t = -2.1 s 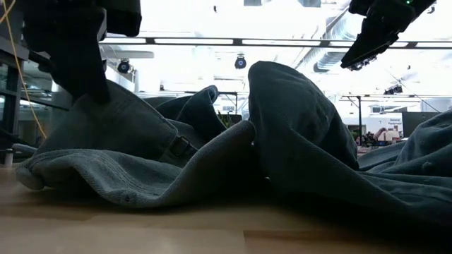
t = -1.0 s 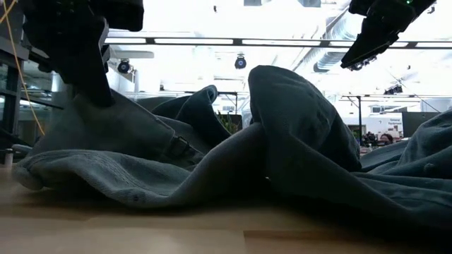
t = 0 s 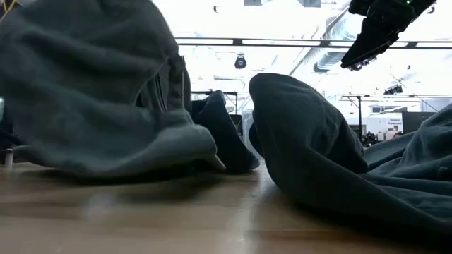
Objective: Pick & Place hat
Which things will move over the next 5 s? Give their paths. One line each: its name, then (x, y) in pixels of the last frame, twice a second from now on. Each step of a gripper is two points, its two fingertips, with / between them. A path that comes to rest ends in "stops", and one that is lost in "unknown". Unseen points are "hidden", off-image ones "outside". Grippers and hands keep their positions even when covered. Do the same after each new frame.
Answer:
grey baseball cap: (95, 88) (127, 46) (145, 32) (166, 14) (184, 12) (185, 14) (186, 16) (189, 16) (171, 26) (178, 40) (191, 43)
robot's left gripper: (128, 1)/(128, 1) outside outside outside outside outside outside outside outside outside outside
robot's right gripper: (343, 62)/(342, 67) (340, 29)/(326, 36) (307, 38)/(289, 41) (285, 13)/(265, 22) outside/(248, 5) outside/(227, 9) (234, 23)/(212, 33) (235, 36)/(218, 44) (228, 52)/(227, 53) (241, 49)/(241, 49) (243, 60)/(242, 60)

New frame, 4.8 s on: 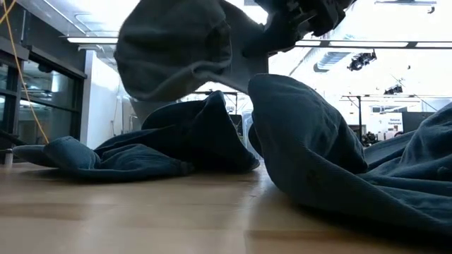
grey baseball cap: (187, 48) (196, 36) (222, 22) (242, 9) (247, 3) (257, 3) (266, 2) (272, 1) hidden hidden hidden
robot's left gripper: outside outside outside outside (146, 8)/(161, 2) (174, 6)/outside (233, 12)/(248, 1) outside outside outside outside
robot's right gripper: (243, 53)/(243, 53) (240, 44)/(240, 44) (269, 22)/(269, 22) (277, 14)/(277, 14) outside outside outside outside outside outside outside

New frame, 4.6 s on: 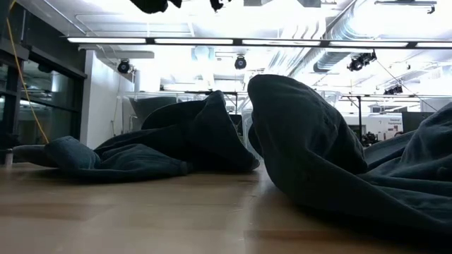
grey baseball cap: hidden hidden hidden (269, 1) (269, 2) (265, 6) (254, 12) (247, 21) (236, 24) (221, 16) (217, 10)
robot's left gripper: outside outside outside outside outside (243, 2)/(244, 2) (233, 13)/(233, 13) (224, 27)/(224, 27) (218, 33)/(219, 33) (198, 18)/(198, 18) (199, 13)/(199, 13)
robot's right gripper: outside outside outside outside outside outside outside outside outside (296, 1)/(288, 4) (276, 26)/(272, 12)

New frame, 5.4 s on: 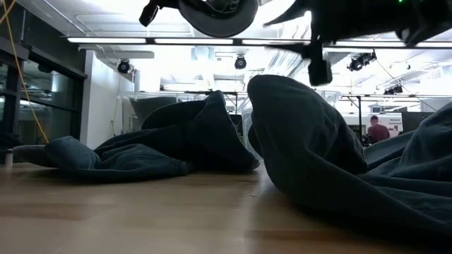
grey baseball cap: (218, 8) (215, 16) (213, 20) (215, 30) (217, 35) (219, 37) (224, 37) (235, 42) (239, 40) stops
robot's left gripper: (200, 12)/(200, 11) (196, 17)/(197, 17) (194, 23)/(194, 23) (197, 30)/(198, 30) (197, 30)/(198, 28) (196, 31)/(199, 27) (198, 31)/(207, 13) (196, 37)/(207, 21) (199, 35)/(213, 22) (212, 41)/(226, 28) (215, 38)/(223, 31)
robot's right gripper: (265, 46)/(264, 27) (255, 34)/(255, 15) (254, 32)/(253, 13) (254, 34)/(253, 19) (255, 32)/(255, 31) (256, 33)/(256, 32) (258, 34)/(257, 33) (261, 40)/(261, 40) stops

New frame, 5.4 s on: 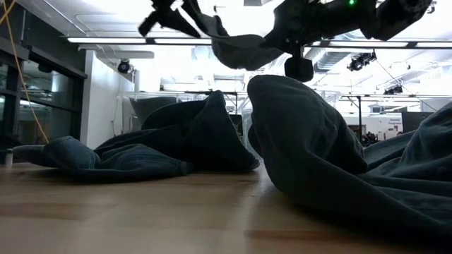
grey baseball cap: (239, 44) (239, 46) (227, 54) (226, 58) (224, 58) (223, 56) (224, 54) (223, 51) (219, 48) (213, 47) (209, 47)
robot's left gripper: (201, 37)/(208, 31) (187, 20)/(191, 16) outside/(183, 0) (189, 6)/(187, 15) (189, 8)/(187, 17) (190, 15)/(187, 25) (190, 14)/(187, 24) (190, 15)/(187, 25) (188, 18)/(184, 28) (187, 26)/(186, 27) (187, 24)/(187, 25)
robot's right gripper: (262, 43)/(262, 42) (260, 45)/(260, 44) (248, 52)/(248, 52) (249, 48)/(249, 47) (250, 51)/(250, 50) (248, 48)/(248, 47) (247, 42)/(246, 42) (247, 41)/(247, 41) (245, 39)/(245, 39) (244, 36)/(244, 35) (244, 35)/(241, 29)

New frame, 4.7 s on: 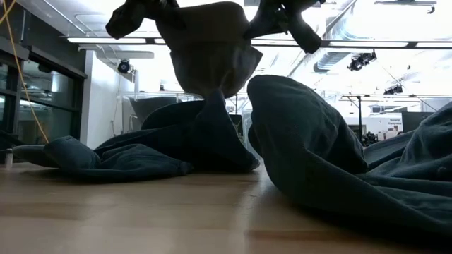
grey baseball cap: (210, 48) (208, 46) (194, 43) (160, 76) (162, 92) (173, 99) (170, 104) (167, 108) stops
robot's left gripper: (187, 26)/(187, 26) (186, 22)/(186, 23) (180, 15)/(179, 15) (153, 56)/(153, 56) (157, 72)/(156, 72) (171, 82)/(170, 82) (165, 91)/(165, 91) (162, 99)/(162, 99) (163, 97)/(160, 101) (155, 92)/(148, 100) (154, 70)/(148, 77)
robot's right gripper: (244, 36)/(244, 35) (246, 35)/(243, 26) (273, 15)/(271, 3) (292, 12)/(289, 3) (294, 24)/(290, 14) (297, 36)/(293, 26) stops

